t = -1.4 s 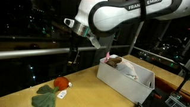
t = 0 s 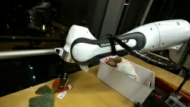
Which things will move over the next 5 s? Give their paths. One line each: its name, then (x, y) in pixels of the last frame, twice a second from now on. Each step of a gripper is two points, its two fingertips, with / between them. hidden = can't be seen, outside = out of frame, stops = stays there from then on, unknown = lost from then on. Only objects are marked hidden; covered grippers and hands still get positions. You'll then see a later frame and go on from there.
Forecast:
red plush radish with green leaves: (50, 94) (60, 83) (70, 73) (84, 66) (100, 61) (122, 60) (142, 61) (147, 63) (144, 71) (142, 79) (141, 82)
gripper: (62, 81)/(61, 88) (62, 81)/(61, 82) (72, 64)/(72, 65) (87, 58)/(87, 59) (104, 54)/(104, 55) (126, 53)/(126, 54) (149, 54)/(149, 55) (152, 53)/(152, 54) (147, 54)/(147, 59) (144, 47)/(144, 55) (141, 44)/(141, 52)

